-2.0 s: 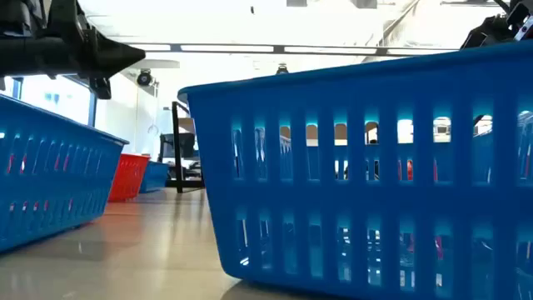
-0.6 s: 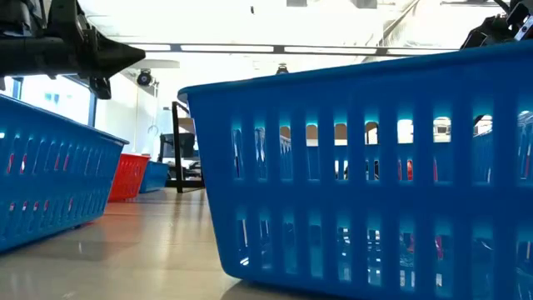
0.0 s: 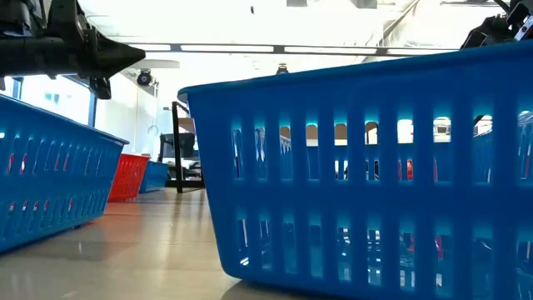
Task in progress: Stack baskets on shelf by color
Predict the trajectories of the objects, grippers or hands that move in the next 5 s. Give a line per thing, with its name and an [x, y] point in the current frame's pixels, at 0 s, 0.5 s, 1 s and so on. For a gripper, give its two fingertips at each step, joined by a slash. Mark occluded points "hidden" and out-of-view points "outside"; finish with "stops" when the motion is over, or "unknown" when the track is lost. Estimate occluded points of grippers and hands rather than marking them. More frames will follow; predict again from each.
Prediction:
robot's right gripper: [431, 82]/[425, 94] [431, 83]/[425, 94] [431, 83]/[425, 94] [425, 80]/[421, 94] [421, 52]/[418, 68] [410, 30]/[411, 46] [417, 36]/[425, 50] [458, 94]/[474, 100] [480, 130]/[501, 131] [486, 167]/[506, 166] [498, 187]/[518, 184]

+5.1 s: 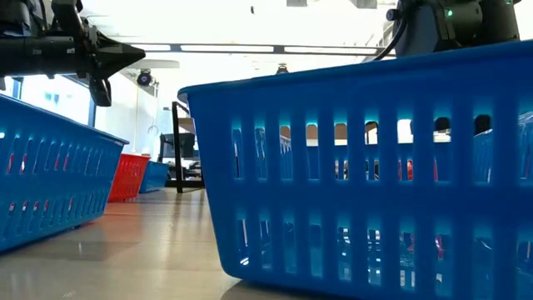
small red basket: [421, 170] [404, 139] [386, 108] [372, 83] hidden hidden hidden hidden hidden hidden hidden
robot's left gripper: [146, 54]/[146, 54] [146, 54]/[146, 54] [146, 54]/[146, 54] [146, 54]/[146, 54] [146, 54]/[146, 54] [146, 54]/[146, 54] [146, 55]/[146, 55] [146, 55]/[146, 55] [146, 56]/[146, 55] [147, 59]/[145, 48] [140, 54]/[137, 42]
robot's right gripper: [502, 187]/[516, 185] [489, 155]/[489, 155] [430, 101]/[430, 101] [373, 81]/[373, 81] [357, 81]/[357, 81] [351, 89]/[351, 89] [355, 108]/[355, 108] [352, 109]/[353, 109] [347, 104]/[354, 107] [345, 81]/[352, 83] [338, 38]/[344, 41]

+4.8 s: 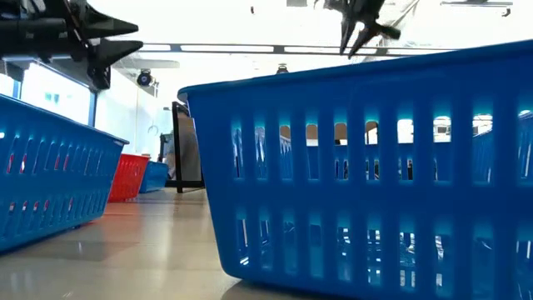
small blue basket: [148, 176] [148, 176] [148, 176] [148, 176] [148, 176] [148, 176] [148, 176] [149, 176] [146, 173] [125, 156] [116, 129]
robot's left gripper: [144, 45]/[140, 31] [141, 49]/[139, 37] [138, 67]/[136, 59] [118, 106]/[112, 105] [118, 128]/[109, 130] [119, 145]/[110, 149] [120, 156]/[112, 162] [114, 166]/[109, 169] [104, 167]/[103, 167] [94, 145]/[93, 145] [103, 116]/[102, 116]
robot's right gripper: [340, 53]/[346, 56] [336, 32]/[342, 35] stops

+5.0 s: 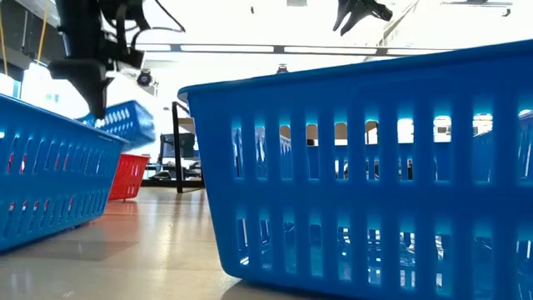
small blue basket: [116, 129] [145, 110] [174, 91] [202, 73] [206, 91] [210, 103] hidden hidden hidden hidden hidden
robot's left gripper: [103, 116]/[102, 116] [123, 80]/[123, 80] [166, 45]/[166, 45] [191, 65]/[191, 65] [196, 84]/[196, 84] [200, 90]/[200, 91] [205, 89]/[205, 90] [207, 87]/[207, 88] [189, 81]/[187, 82] [175, 51]/[174, 48] [164, 18]/[162, 10]
robot's right gripper: [334, 31]/[339, 34] [334, 31]/[340, 34] [334, 31]/[340, 34] [334, 31]/[340, 34] [335, 31]/[340, 34] [337, 32]/[342, 36] [338, 33]/[343, 36] [337, 32]/[343, 35] [328, 12]/[333, 17] outside outside

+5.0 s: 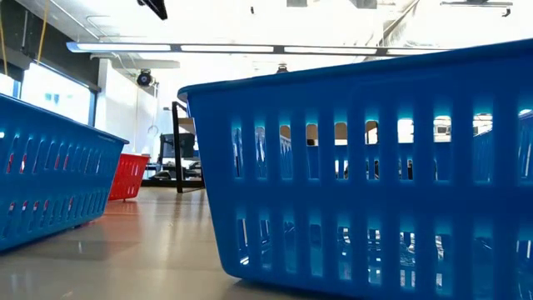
small black basket: hidden hidden hidden hidden hidden hidden hidden [264, 58] [257, 28] [264, 29] [269, 60]
robot's left gripper: [164, 18]/[162, 10] outside [123, 17]/[122, 6] [113, 21]/[112, 11] [111, 20]/[110, 9] [111, 19]/[110, 9] [112, 19]/[108, 10] [113, 19]/[108, 10] [114, 18]/[110, 8] [117, 16]/[115, 6] [118, 17]/[117, 7]
robot's right gripper: outside [286, 20]/[283, 32] [277, 85]/[271, 91] [276, 145]/[269, 146] [274, 162]/[271, 162] [279, 144]/[279, 144] [278, 75]/[278, 75] [278, 8]/[278, 8] outside [273, 7]/[273, 7] [273, 47]/[273, 47]

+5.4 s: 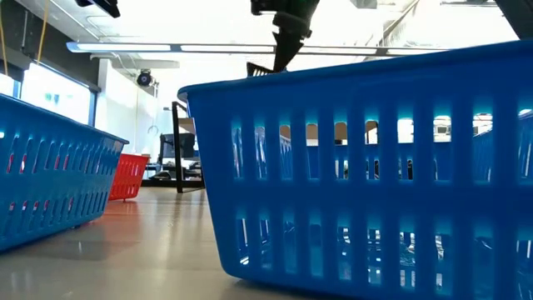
robot's left gripper: [119, 17]/[117, 7] [119, 17]/[117, 7] [116, 16]/[114, 5] [114, 15]/[112, 4] [106, 15]/outside outside outside outside outside outside outside
robot's right gripper: [276, 74]/[276, 74] [279, 86]/[279, 86] [277, 86]/[278, 85] [273, 84]/[274, 84] [268, 47]/[271, 48] [260, 17]/[265, 20] [259, 6]/[263, 10] [260, 6]/[265, 11] [261, 7]/[266, 12] [266, 10]/[270, 14] [267, 11]/[271, 16]

